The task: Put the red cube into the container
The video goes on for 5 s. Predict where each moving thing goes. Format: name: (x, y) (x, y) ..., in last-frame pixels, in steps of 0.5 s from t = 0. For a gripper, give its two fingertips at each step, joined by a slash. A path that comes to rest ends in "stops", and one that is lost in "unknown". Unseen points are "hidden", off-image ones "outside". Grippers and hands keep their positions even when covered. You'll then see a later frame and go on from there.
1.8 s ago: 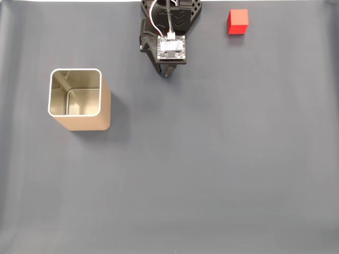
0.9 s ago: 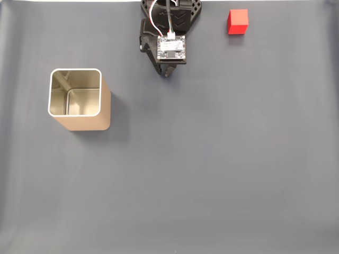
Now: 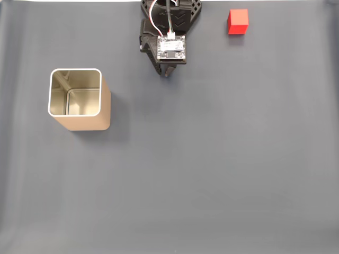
gripper: (164, 66)/(164, 66) (164, 66)/(164, 66) (163, 79)/(163, 79) (171, 83)/(171, 83) (198, 68)/(200, 67) (236, 42)/(244, 32) (237, 22)/outside (230, 20)/outside (233, 24)/outside (235, 27)/outside (237, 28)/(239, 10)

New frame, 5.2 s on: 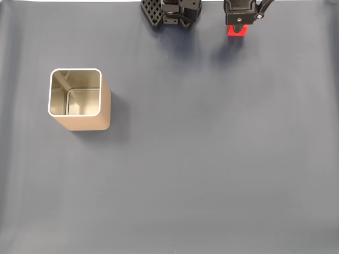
red cube: (237, 24) (237, 24) (232, 74) (165, 88) (103, 79) (74, 79) (71, 87) (79, 97) (87, 106) stops
gripper: (237, 29)/(238, 16) (236, 29)/(237, 19) (233, 74)/(243, 66) (157, 90)/(171, 89) (91, 75)/(106, 79) (67, 77)/(80, 84) (63, 85)/(74, 93) (64, 90)/(78, 101) (63, 90)/(101, 122) (67, 90)/(108, 124) (86, 101)/(91, 104)

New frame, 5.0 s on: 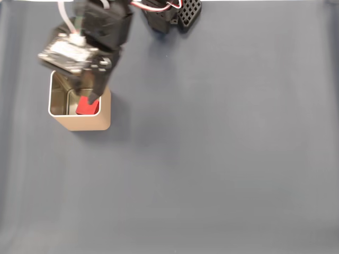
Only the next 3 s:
gripper: (86, 101)/(91, 104) (168, 103)/(168, 103) (164, 94)/(164, 94) (165, 78)/(165, 78) (165, 67)/(165, 67) (165, 66)/(165, 66) unknown

